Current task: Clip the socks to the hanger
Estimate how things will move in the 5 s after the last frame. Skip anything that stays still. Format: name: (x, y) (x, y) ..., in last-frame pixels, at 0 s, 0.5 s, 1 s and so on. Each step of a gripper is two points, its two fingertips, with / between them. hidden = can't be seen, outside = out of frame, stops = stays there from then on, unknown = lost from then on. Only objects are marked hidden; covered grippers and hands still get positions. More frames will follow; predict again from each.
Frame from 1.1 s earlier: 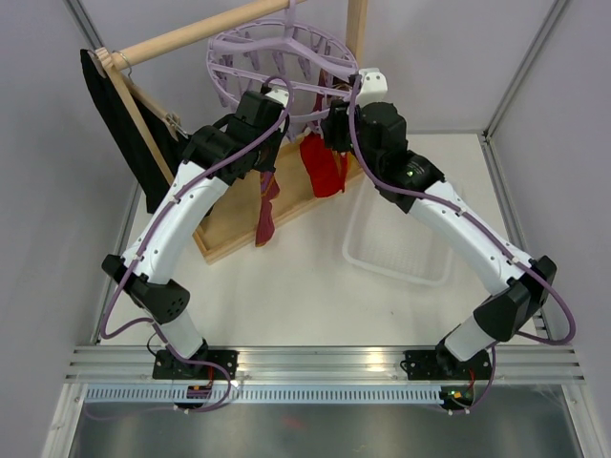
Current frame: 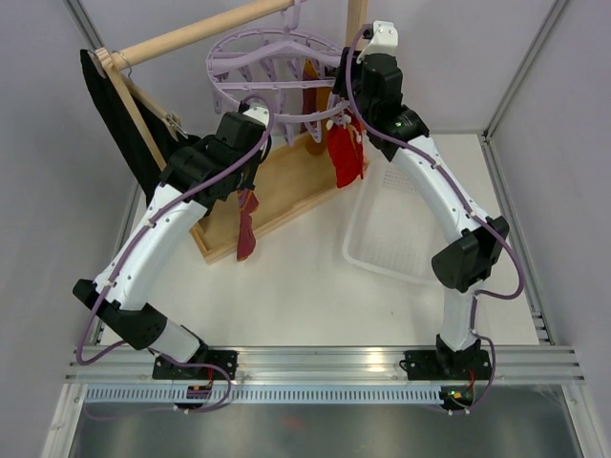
maroon sock with purple and orange stripes: (246, 219) (250, 213) (254, 208) (258, 202) (261, 197) (265, 191) stops
red socks with white trim: (346, 148) (345, 148) (344, 148) (343, 148) (343, 148) (342, 148) hidden hidden hidden (350, 140) (352, 137)
robot's left gripper: (241, 172)/(241, 172) (240, 171)/(240, 171) (251, 154)/(251, 154) (257, 146)/(257, 146) (259, 145)/(259, 145) (260, 143)/(260, 143) stops
robot's right gripper: (337, 71)/(355, 72) (326, 63)/(345, 63) (326, 49)/(344, 50) (320, 45)/(340, 45) (330, 28)/(351, 27) (316, 100)/(339, 97) (312, 130)/(337, 127) (304, 136)/(334, 133) (301, 135)/(332, 133) (303, 126)/(335, 125) (307, 122)/(336, 121)

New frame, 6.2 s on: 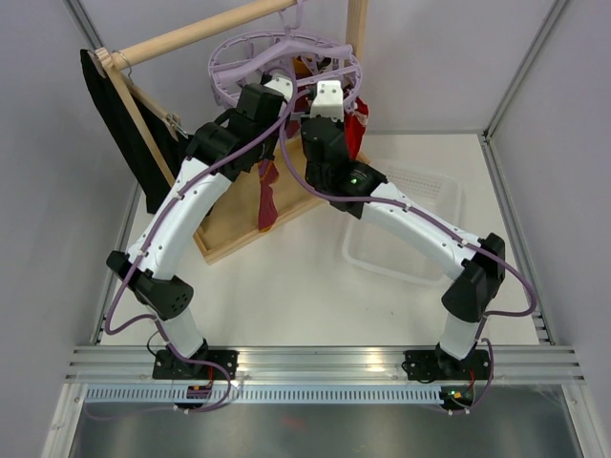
maroon sock with purple and orange stripes: (267, 189) (262, 203) (259, 210) (259, 205) (260, 200) (260, 195) (261, 190) (262, 186) (263, 183) (265, 181) (270, 179)
robot's left gripper: (261, 142)/(261, 142) (259, 156)/(259, 156) (247, 167)/(247, 167) (247, 156)/(247, 156) (250, 143)/(250, 143) (253, 139)/(253, 139) (253, 138)/(253, 138) (256, 134)/(256, 134) (259, 133)/(259, 133) (263, 131)/(263, 131) (268, 131)/(268, 131)
robot's right gripper: (326, 120)/(335, 120) (340, 115)/(342, 115) (341, 112)/(345, 112) (351, 99)/(355, 99) (344, 100)/(350, 100) (339, 100)/(348, 100) (344, 100)/(354, 100) (339, 105)/(352, 103) (335, 110)/(348, 108) (335, 118)/(349, 115) (309, 140)/(326, 135)

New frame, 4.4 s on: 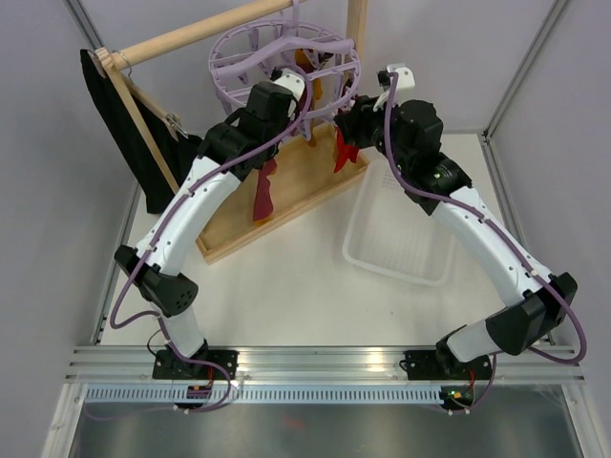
maroon sock with purple and orange stripes: (264, 181) (269, 179) (270, 178) (268, 177) (265, 176) (264, 183) (264, 218) (274, 246) stops
red socks with white trim: (347, 138) hidden (348, 131) (346, 132) (344, 134) hidden (348, 133) (347, 124) (350, 127) (357, 131) (350, 138)
mustard yellow socks: (313, 98) (318, 97) (319, 96) (319, 96) (320, 99) (323, 111) (319, 113) (314, 110) (313, 108) (320, 104) (322, 105)
maroon sock with purple and orange stripes: (303, 94) (305, 92) (305, 92) (307, 91) (309, 93) (307, 101) (295, 101) (279, 106) (278, 109) (299, 97) (303, 98)
robot's left gripper: (262, 131)/(262, 131) (268, 131)/(268, 131) (268, 131)/(268, 131) (265, 129)/(265, 129) (265, 128)/(265, 128) (256, 139)/(256, 139) (251, 175)/(253, 175) (262, 205)/(267, 206) (244, 255)/(259, 249) (252, 255)/(262, 246) (254, 250)/(261, 241)
robot's right gripper: (336, 117)/(350, 114) (309, 140)/(326, 135) (294, 146)/(313, 141) (291, 138)/(315, 136) (295, 129)/(308, 128) (330, 113)/(337, 114) (345, 105)/(354, 105) (348, 101)/(358, 101) (343, 141)/(354, 141) stops

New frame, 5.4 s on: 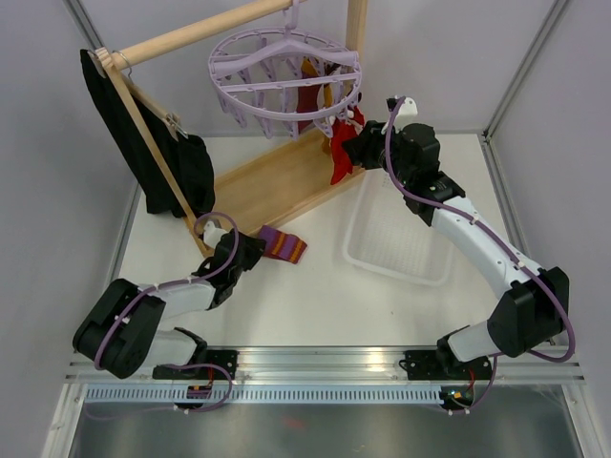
maroon sock with purple and orange stripes: (277, 245) (277, 243) (273, 237) (271, 236) (273, 233) (273, 233) (273, 233) (274, 232) (280, 226) (295, 208) (307, 201)
robot's left gripper: (259, 246)/(263, 241) (265, 238)/(265, 238) (268, 216)/(268, 216) (269, 215)/(269, 215) (272, 211)/(272, 211) (274, 211)/(274, 211) (274, 210)/(274, 210) (275, 210)/(275, 210) (281, 199)/(281, 199) (291, 176)/(291, 176) (304, 168)/(304, 168)
robot's right gripper: (343, 144)/(355, 143) (345, 143)/(357, 141) (314, 158)/(331, 153) (305, 133)/(330, 130) (298, 131)/(325, 128) (300, 128)/(326, 125) (301, 121)/(327, 119) (311, 118)/(323, 117) (313, 121)/(323, 120) stops

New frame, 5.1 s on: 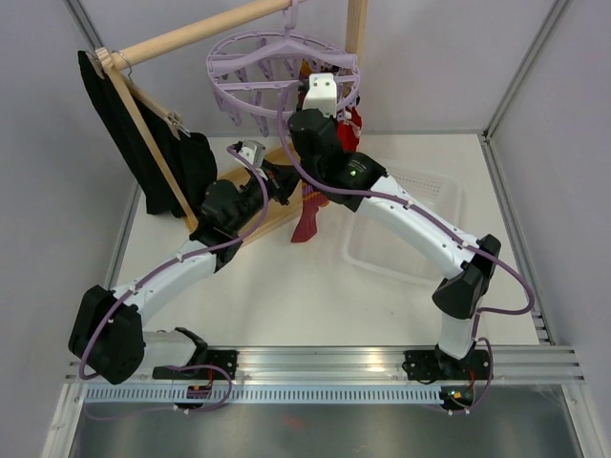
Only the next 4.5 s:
robot's left gripper: (305, 166)/(305, 166) (308, 157)/(308, 157) (313, 156)/(313, 156) (316, 155)/(316, 155) stops

